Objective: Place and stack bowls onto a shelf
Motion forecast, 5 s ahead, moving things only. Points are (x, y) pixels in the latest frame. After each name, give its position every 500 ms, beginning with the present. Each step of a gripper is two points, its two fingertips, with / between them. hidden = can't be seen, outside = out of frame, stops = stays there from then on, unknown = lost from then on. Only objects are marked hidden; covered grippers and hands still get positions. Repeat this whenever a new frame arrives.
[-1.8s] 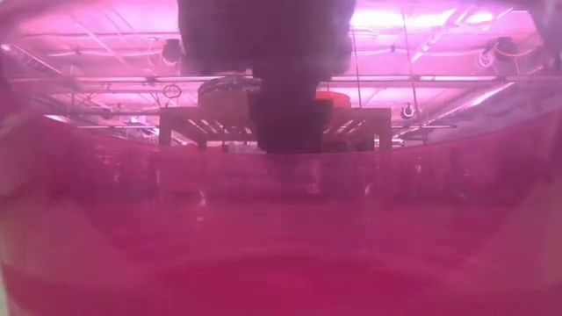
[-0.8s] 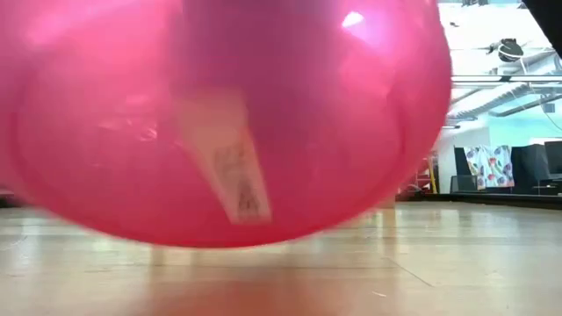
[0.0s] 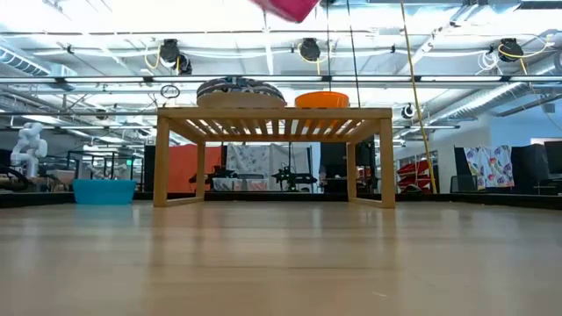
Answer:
pink plastic bowl: (283, 0) (322, 10) (323, 37) (325, 64) (326, 91) stops
robot's right gripper: outside (333, 1)/(333, 1) (327, 51)/(327, 51) (334, 74)/(334, 74) (333, 88)/(333, 88) (327, 85)/(329, 87) (321, 73)/(324, 75) (319, 80)/(319, 80) (320, 91)/(320, 91) (344, 6)/(344, 6) outside

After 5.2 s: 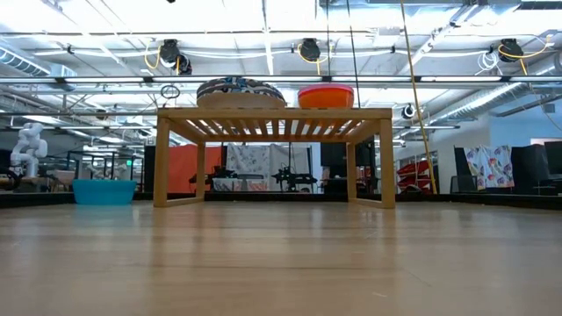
robot's left gripper: (174, 3)/(175, 2) (161, 21)/(163, 21) (133, 80)/(139, 82) (82, 117)/(93, 121) (94, 150)/(106, 152) (75, 168)/(88, 171) (79, 167)/(91, 169) (84, 168)/(95, 169) (77, 176)/(89, 177) (85, 178)/(97, 179) (88, 175)/(99, 175)

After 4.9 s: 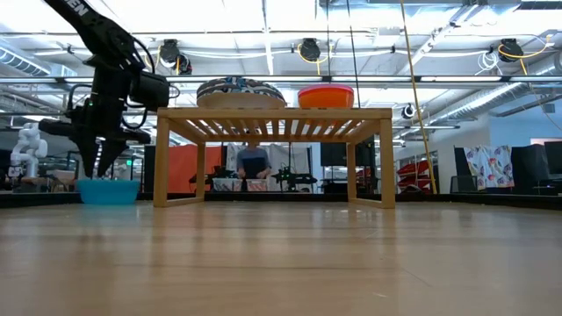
blue plastic bowl: (108, 191) (108, 191) (108, 192) (107, 192) (109, 192) (115, 189) (120, 145) (123, 80) (167, 48) (222, 24) (278, 0)
robot's left gripper: (89, 175)/(100, 175) (88, 175)/(98, 175) (85, 177)/(96, 177) (84, 187)/(95, 187) (80, 189)/(91, 190) (82, 188)/(83, 188) (92, 144)/(92, 144) (93, 86)/(94, 86) (130, 21)/(130, 21) (212, 2)/(212, 2) outside

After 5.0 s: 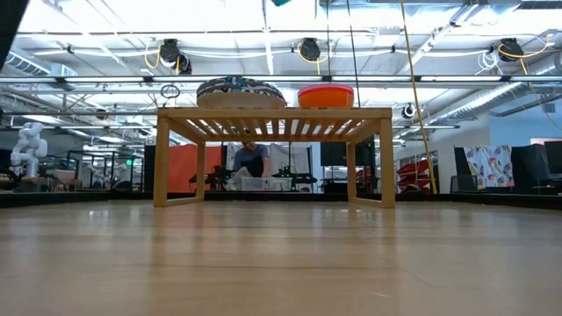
blue plastic bowl: (278, 0) (314, 35) (322, 70) (318, 82) (320, 91) stops
robot's left gripper: outside (296, 39)/(296, 39) (304, 79)/(305, 78) (299, 85)/(300, 84) (300, 82)/(306, 78) (271, 12)/(275, 6) outside outside outside outside (76, 17)/(72, 6)
robot's right gripper: outside outside outside outside outside outside outside outside outside (207, 8)/(208, 7) outside

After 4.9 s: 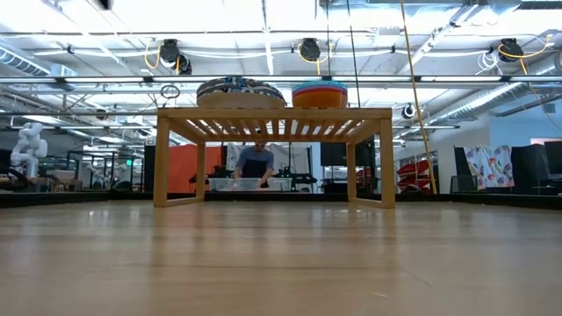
robot's left gripper: (115, 8)/outside outside outside outside outside outside outside outside outside outside outside

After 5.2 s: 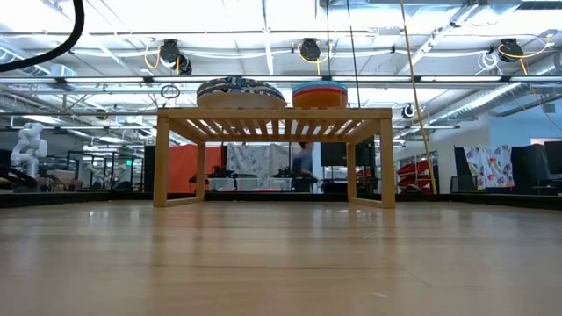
white bowl with patterned rim: hidden hidden hidden hidden (40, 39) (86, 10) (182, 0) (226, 19) (233, 51) (241, 83) (242, 88)
robot's left gripper: outside outside outside outside outside (87, 34)/(87, 34) (174, 1)/(174, 1) (212, 29)/(212, 29) (219, 74)/(219, 74) (220, 78)/(223, 77) (219, 57)/(222, 56)

